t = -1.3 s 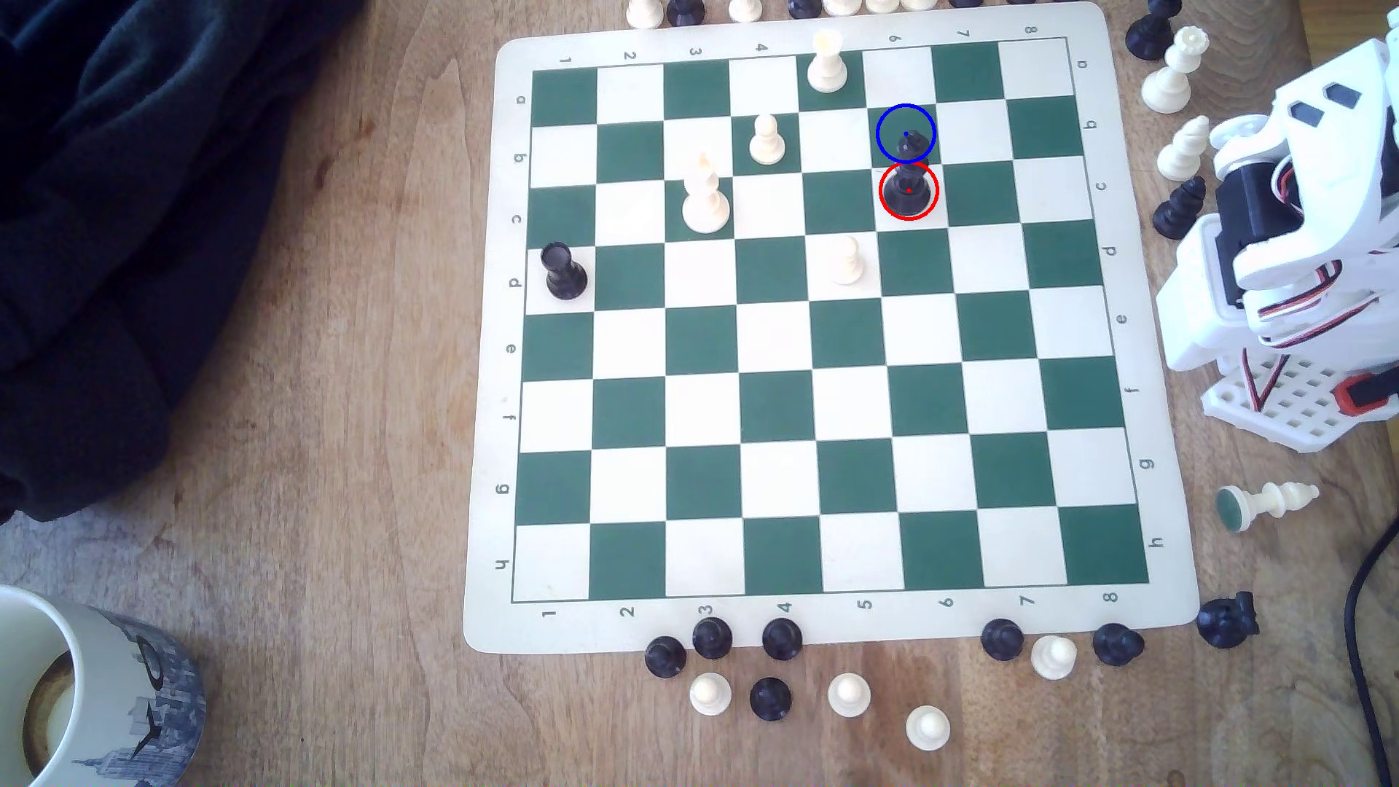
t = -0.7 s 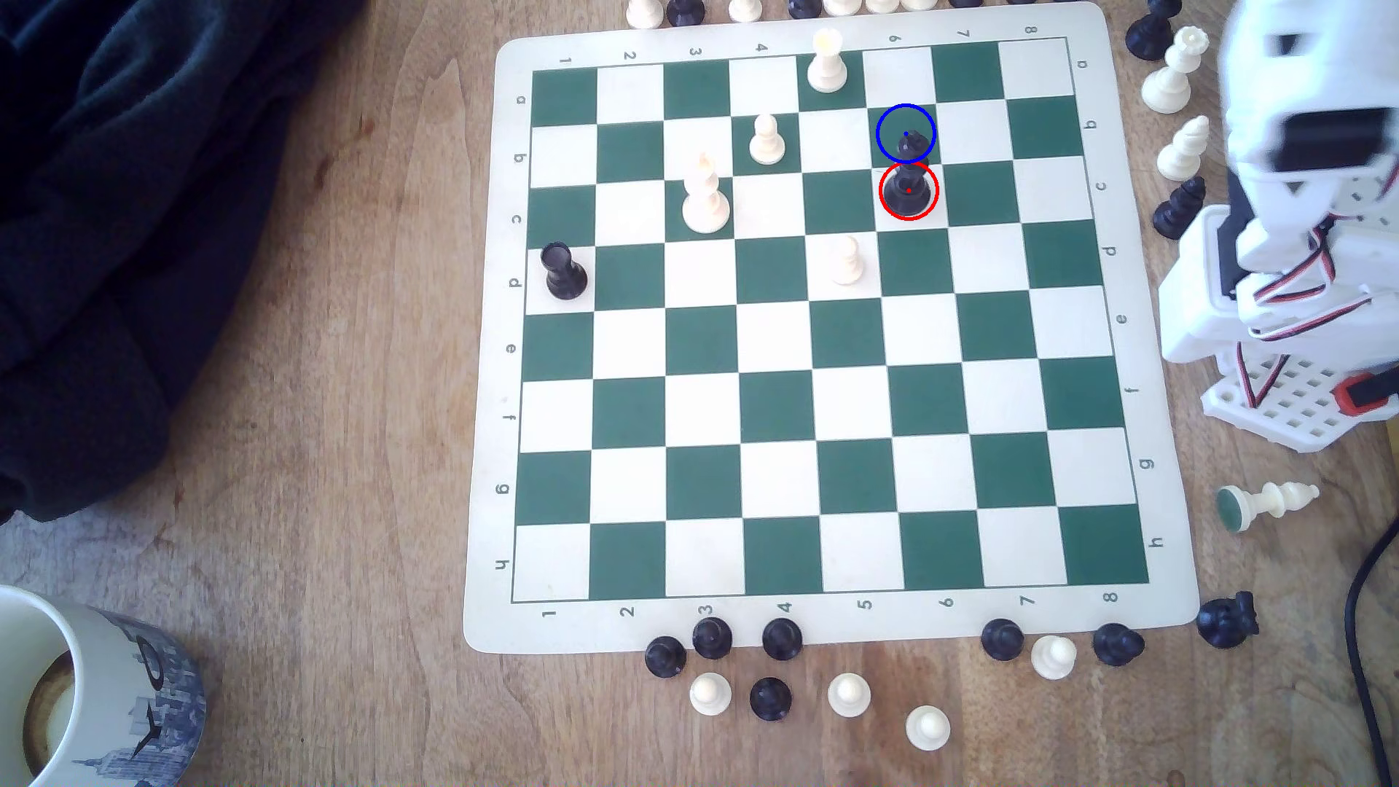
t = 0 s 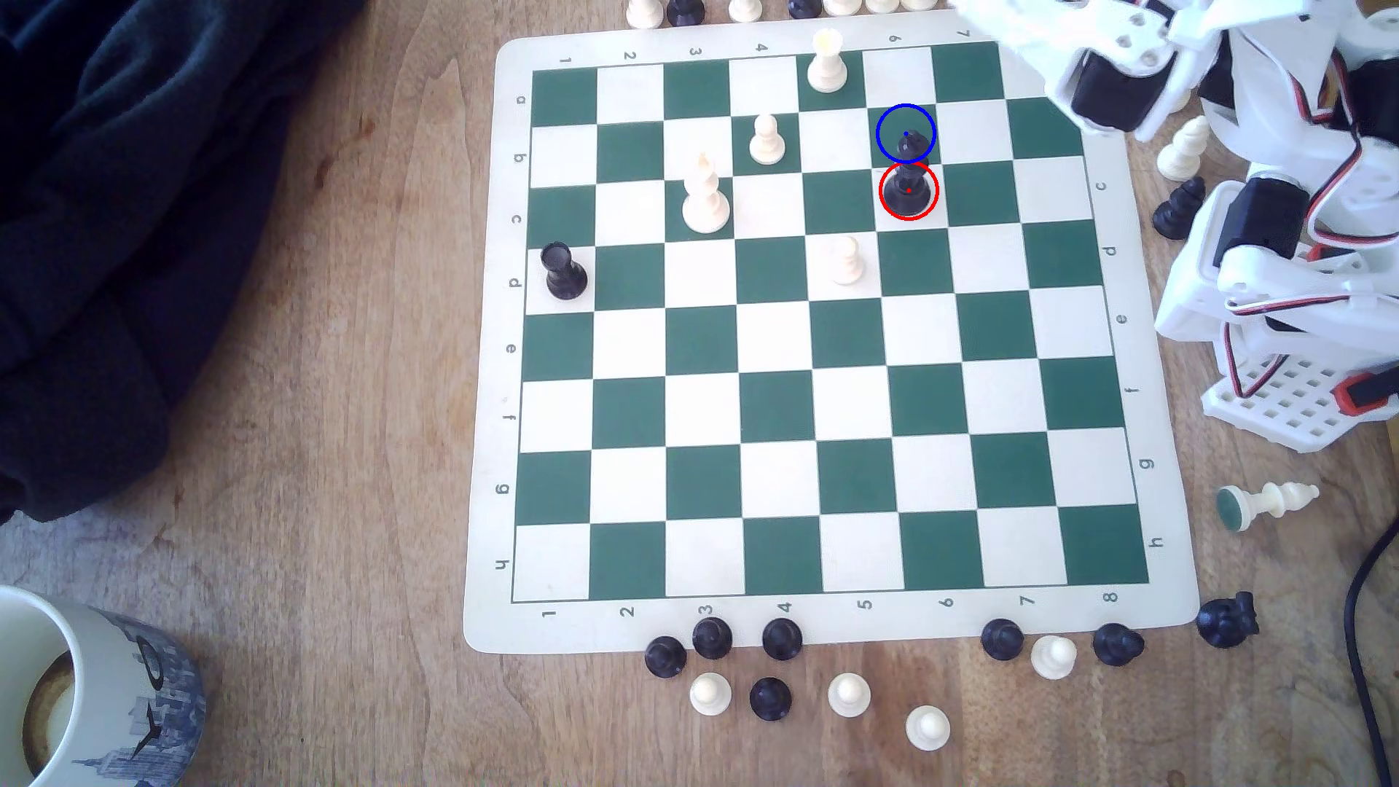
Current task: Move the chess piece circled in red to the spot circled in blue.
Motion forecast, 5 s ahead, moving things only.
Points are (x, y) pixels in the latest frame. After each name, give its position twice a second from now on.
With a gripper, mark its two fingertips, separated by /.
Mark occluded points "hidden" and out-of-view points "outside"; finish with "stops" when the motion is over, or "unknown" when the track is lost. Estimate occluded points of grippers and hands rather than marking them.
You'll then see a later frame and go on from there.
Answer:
black chess king: (907, 179) (907, 179) (907, 179) (907, 179) (907, 179) (901, 175) (895, 171) (890, 166) (902, 136) (907, 123) (907, 122)
gripper: (874, 13)/(874, 13) (931, 136)/(936, 126) (954, 142)/(980, 103) (936, 165)/(962, 129) (923, 175)/(946, 143) (912, 176)/(933, 147) (910, 174)/(922, 158) (895, 160)/(905, 144) (915, 120)/(926, 104) (908, 120)/(919, 105) (912, 109)/(923, 95)

